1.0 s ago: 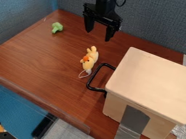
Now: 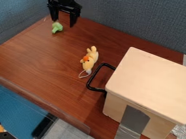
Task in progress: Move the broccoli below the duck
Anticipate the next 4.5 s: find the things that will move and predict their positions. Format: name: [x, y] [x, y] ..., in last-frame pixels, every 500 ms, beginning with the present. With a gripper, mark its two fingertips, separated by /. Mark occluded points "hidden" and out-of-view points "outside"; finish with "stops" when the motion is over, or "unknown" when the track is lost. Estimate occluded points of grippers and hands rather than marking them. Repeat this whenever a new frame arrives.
green toy broccoli: [57, 28] [57, 28] [57, 28] [57, 29] [57, 30] [67, 30] [81, 51] [73, 72] [66, 89] [65, 93]
black robot gripper: [54, 21]/[71, 27] [49, 19]/[65, 24] [47, 25]/[62, 31] [48, 28]/[62, 33] [50, 30]/[63, 35] [60, 31]/[74, 35] [73, 52]/[88, 58] [65, 72]/[82, 79] [57, 89]/[74, 96] [54, 92]/[74, 99]

